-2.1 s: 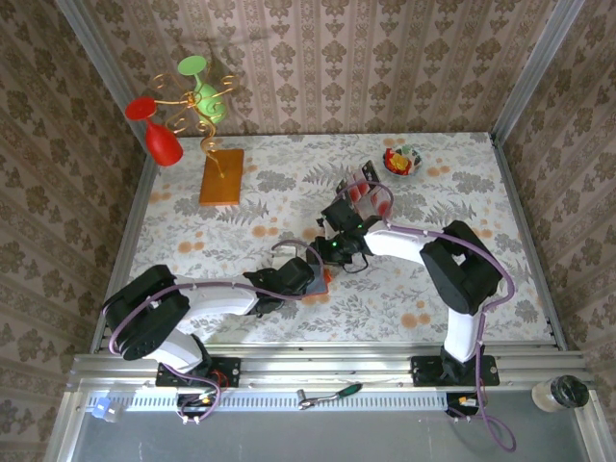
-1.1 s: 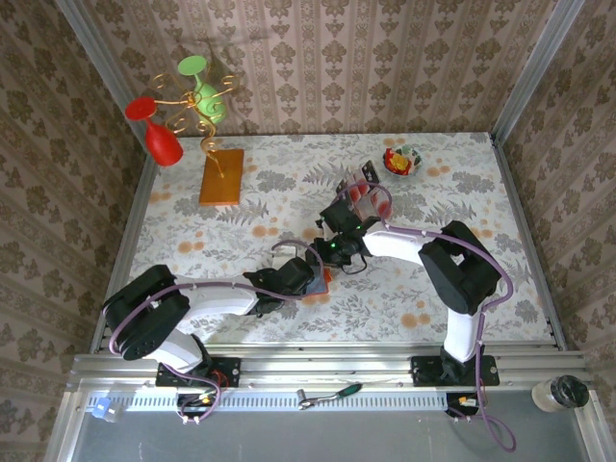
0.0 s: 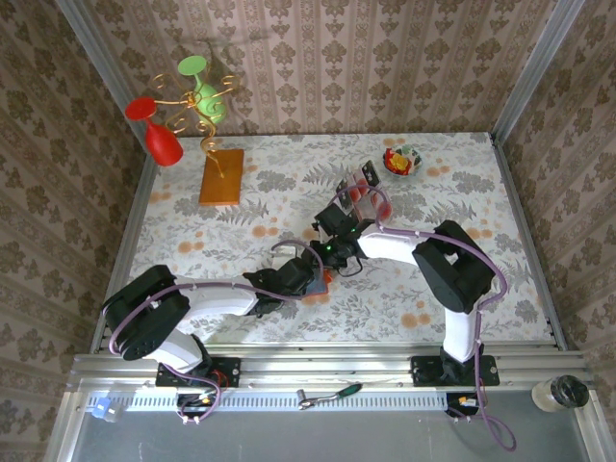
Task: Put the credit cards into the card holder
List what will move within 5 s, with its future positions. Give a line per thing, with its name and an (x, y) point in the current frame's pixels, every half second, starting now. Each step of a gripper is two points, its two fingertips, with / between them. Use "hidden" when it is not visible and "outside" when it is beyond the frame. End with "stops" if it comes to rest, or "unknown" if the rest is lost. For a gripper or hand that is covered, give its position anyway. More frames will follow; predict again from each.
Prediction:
orange card holder: (299, 281) (298, 282) (297, 284) (297, 286) (297, 286) (297, 283) (301, 282) (307, 281) (313, 280) stops
robot's left gripper: (279, 275)/(299, 277) (279, 275)/(298, 277) (263, 263)/(285, 263) (240, 267)/(262, 264) (237, 267)/(260, 264) (241, 270)/(263, 267) (248, 269)/(270, 267) (257, 266)/(280, 265) (264, 267)/(288, 267) (264, 263)/(292, 264) (262, 262)/(294, 263)
robot's right gripper: (305, 265)/(316, 265) (299, 266)/(307, 267) (289, 259)/(301, 262) (274, 277)/(288, 279) (273, 279)/(287, 281) (281, 263)/(293, 266) (314, 261)/(330, 259) (335, 270)/(337, 270) (344, 273)/(351, 272) (348, 208)/(362, 207) (354, 214)/(365, 211)

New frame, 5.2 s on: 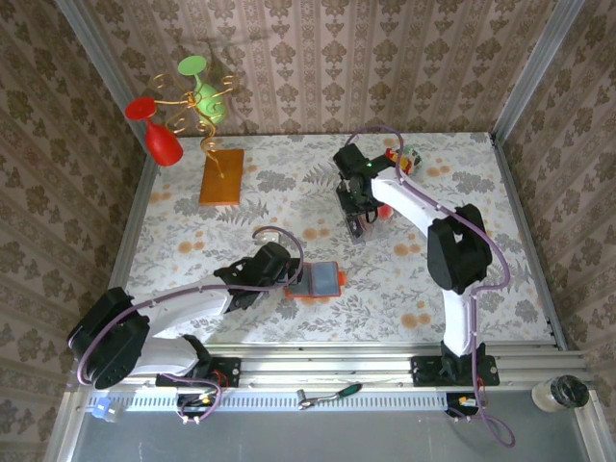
red and white credit card: (367, 212) (367, 212) (367, 212) (351, 215) (318, 260) (309, 268) (308, 275) (307, 277) (307, 278) (309, 275) (317, 273)
robot's left gripper: (262, 261)/(294, 263) (261, 262)/(295, 263) (261, 261)/(295, 263) (261, 261)/(295, 263) (254, 267)/(288, 267) (253, 269)/(286, 269) (252, 270)/(286, 270) (252, 275)/(285, 276) stops
robot's right gripper: (353, 210)/(362, 208) (355, 211)/(361, 209) (359, 209)/(360, 209) (352, 197)/(352, 197) (318, 251)/(319, 251) (307, 258)/(308, 258) (308, 266)/(308, 266) (307, 268)/(308, 268) (307, 269)/(308, 269) (308, 264)/(309, 264) (319, 266)/(320, 266)

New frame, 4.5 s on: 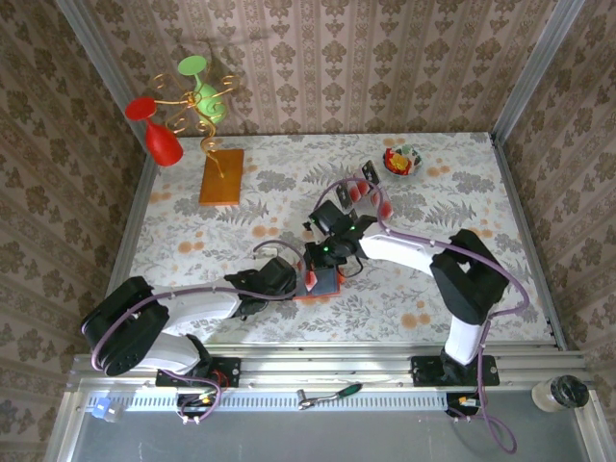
robot's right gripper: (308, 264)/(309, 264) (319, 266)/(320, 266) (317, 258)/(317, 258) (318, 261)/(319, 261) (318, 263)/(319, 263) (319, 268)/(320, 269) (318, 271)/(319, 271) (317, 273)/(318, 273) stops

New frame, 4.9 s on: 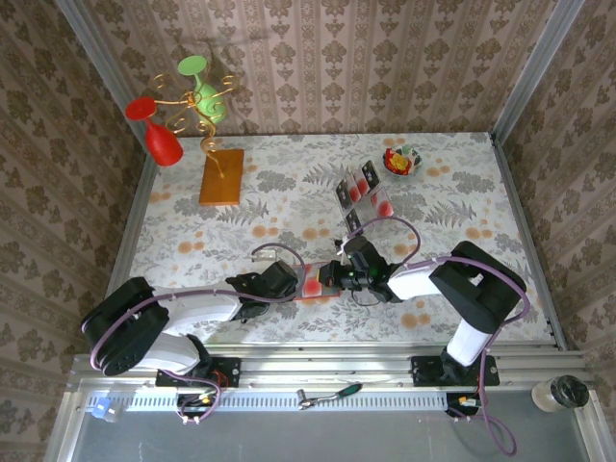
red and white credit card: (314, 279) (311, 280) (309, 280) (307, 280) (301, 281) (299, 281) stops
robot's right gripper: (318, 276)/(319, 277) (312, 276)/(317, 277) (322, 268)/(324, 268) (317, 277)/(317, 277) (306, 278)/(307, 278) (308, 277)/(309, 277) (308, 276)/(308, 276) (302, 278)/(303, 278) (305, 275)/(306, 275) (307, 276)/(308, 276) (305, 281)/(306, 281)

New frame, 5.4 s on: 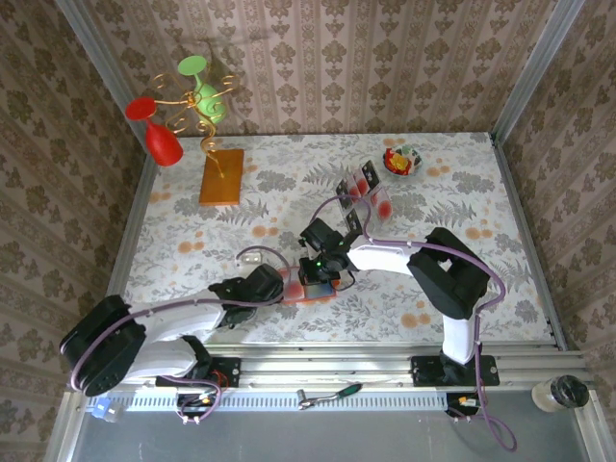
robot's left gripper: (239, 283)/(273, 281) (230, 283)/(264, 279) (233, 287)/(266, 284) (234, 286)/(267, 283) (234, 285)/(267, 282) (234, 285)/(268, 282) (247, 269)/(281, 267) (262, 274)/(297, 276) (266, 274)/(300, 276) (267, 276)/(301, 278) (268, 280)/(299, 283)
robot's right gripper: (303, 281)/(304, 281) (303, 280)/(304, 280) (307, 282)/(307, 282) (305, 289)/(306, 288) (301, 291)/(302, 291) (301, 285)/(302, 285) (320, 258)/(325, 258) (322, 265)/(324, 265) (319, 271)/(322, 270) (315, 272)/(317, 272) (313, 273)/(318, 272)

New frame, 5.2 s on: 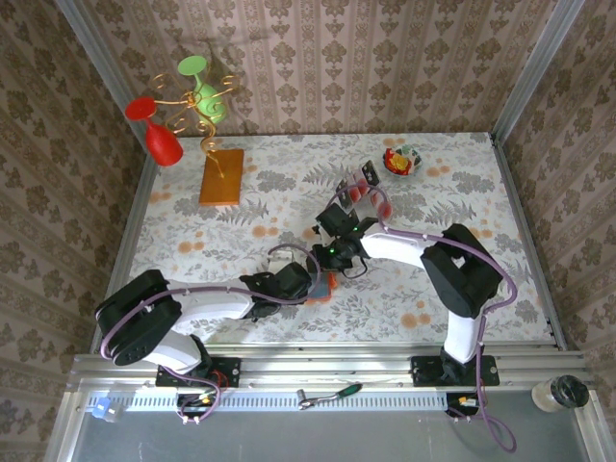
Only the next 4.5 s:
robot's left gripper: (269, 280)/(299, 283) (269, 280)/(298, 283) (269, 280)/(299, 283) (258, 270)/(293, 272) (233, 274)/(268, 272) (231, 273)/(266, 270) (232, 273)/(267, 270) (234, 276)/(269, 274) (237, 276)/(271, 274) (240, 278)/(274, 277)
robot's right gripper: (311, 268)/(320, 268) (311, 267)/(323, 267) (307, 267)/(319, 268) (299, 268)/(313, 269) (278, 272)/(294, 273) (274, 279)/(289, 281) (280, 270)/(291, 271) (289, 278)/(293, 278) (299, 261)/(305, 261) (336, 217)/(347, 217)

